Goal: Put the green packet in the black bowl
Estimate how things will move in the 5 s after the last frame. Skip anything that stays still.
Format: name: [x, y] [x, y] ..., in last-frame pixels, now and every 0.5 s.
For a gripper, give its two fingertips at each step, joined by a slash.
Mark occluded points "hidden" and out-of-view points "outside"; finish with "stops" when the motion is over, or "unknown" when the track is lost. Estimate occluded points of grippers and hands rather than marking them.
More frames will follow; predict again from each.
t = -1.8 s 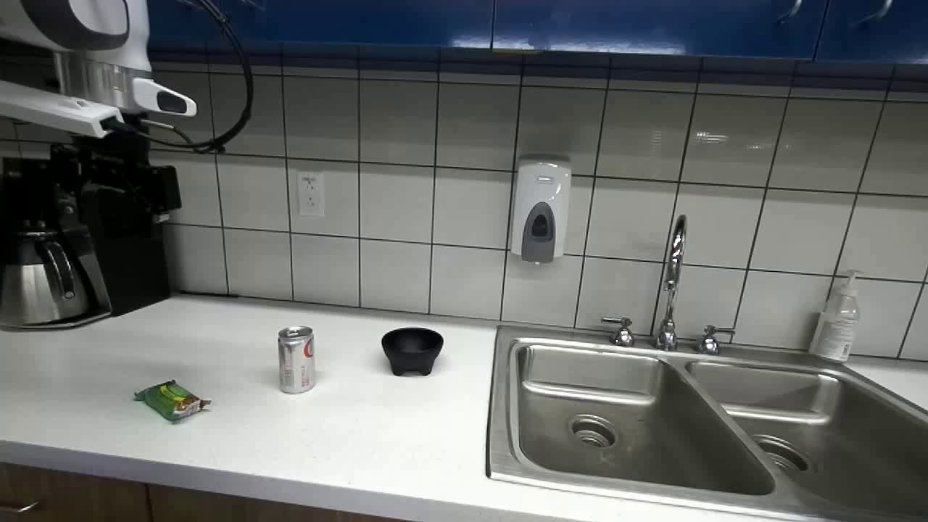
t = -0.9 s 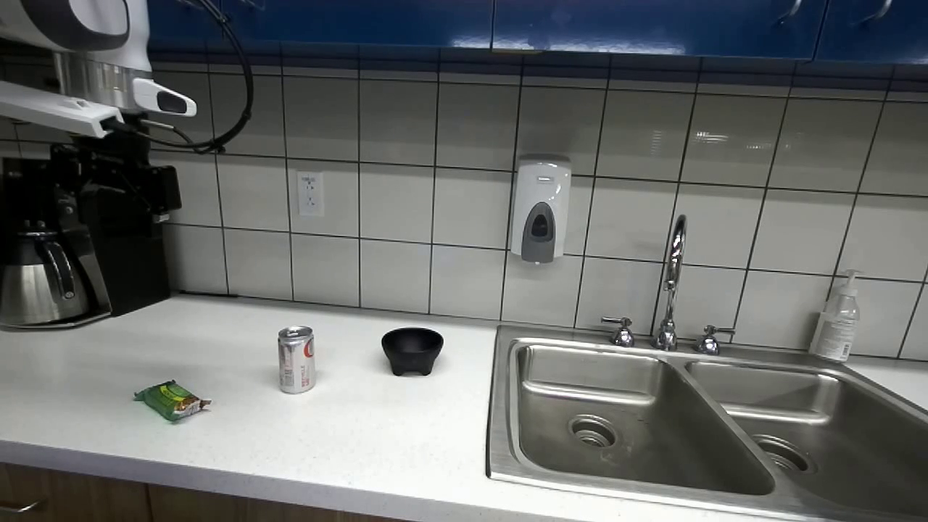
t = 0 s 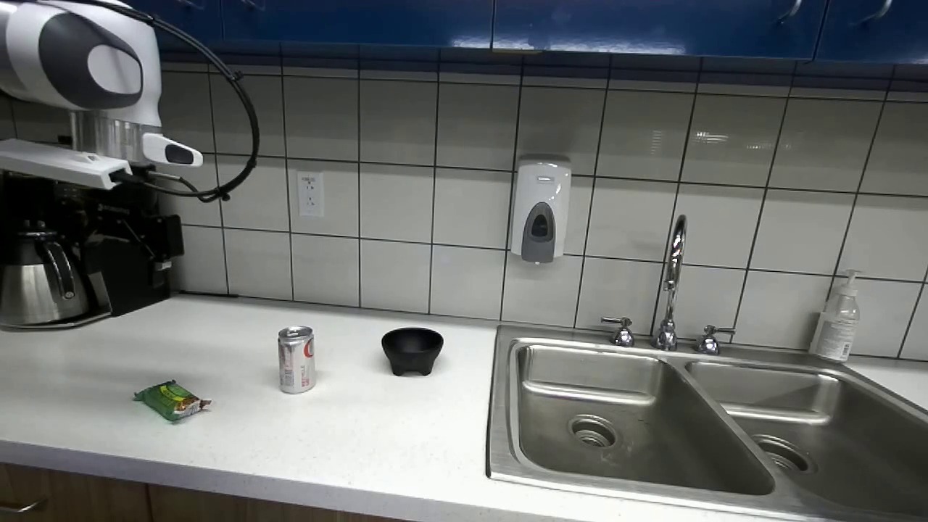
gripper: [157, 282]/[94, 272] [158, 308]/[100, 297] [156, 328]/[95, 320] [173, 340]/[102, 341] [188, 352]/[116, 357] [193, 367]/[123, 376] [193, 374]/[124, 387] [200, 369]/[134, 384] [201, 381]/[133, 396] [201, 386]/[132, 401] [204, 389]/[136, 406]

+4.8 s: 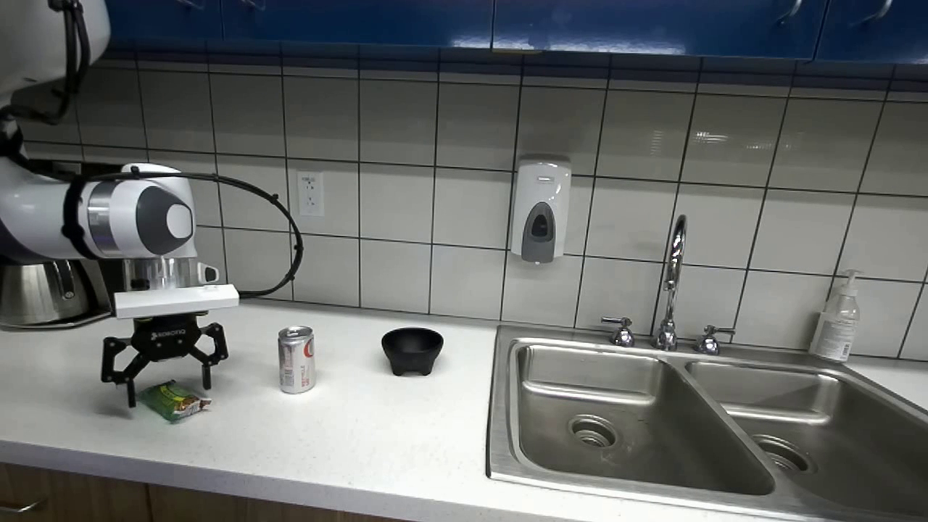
green snack packet: [173, 400] [176, 400] [179, 399] [181, 398] [181, 380] [181, 353] [183, 319] [199, 304] [228, 299] [259, 296] [291, 293]
gripper: [203, 387]/[136, 403] [203, 394]/[135, 411] [198, 399]/[145, 413] [191, 400]/[162, 408] [194, 387]/[165, 395] [196, 359]/[167, 366] [199, 323]/[170, 328] [218, 307]/[189, 310] [250, 305]/[223, 305] [277, 301]/[253, 300] [307, 299]/[286, 297]

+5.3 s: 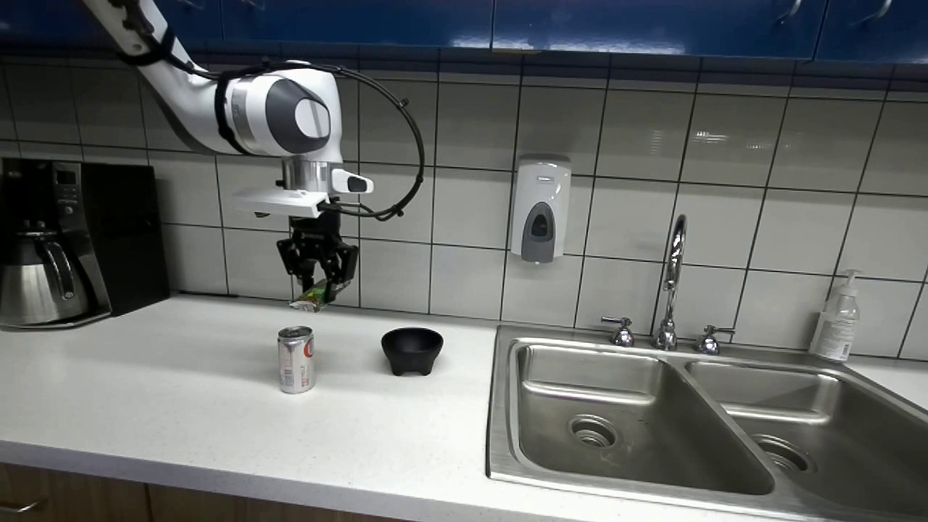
green snack packet: [315, 296] [344, 304] [377, 315] [390, 324] [399, 330] [408, 336] stops
gripper: [330, 303]/[309, 301] [360, 312]/[341, 309] [389, 324]/[371, 321] [400, 336]/[383, 331] [407, 340]/[391, 335] [416, 345]/[402, 340] [421, 346]/[403, 340] [426, 333]/[394, 323] [382, 309]/[349, 299] [331, 312]/[293, 301] [274, 311]/[228, 301]

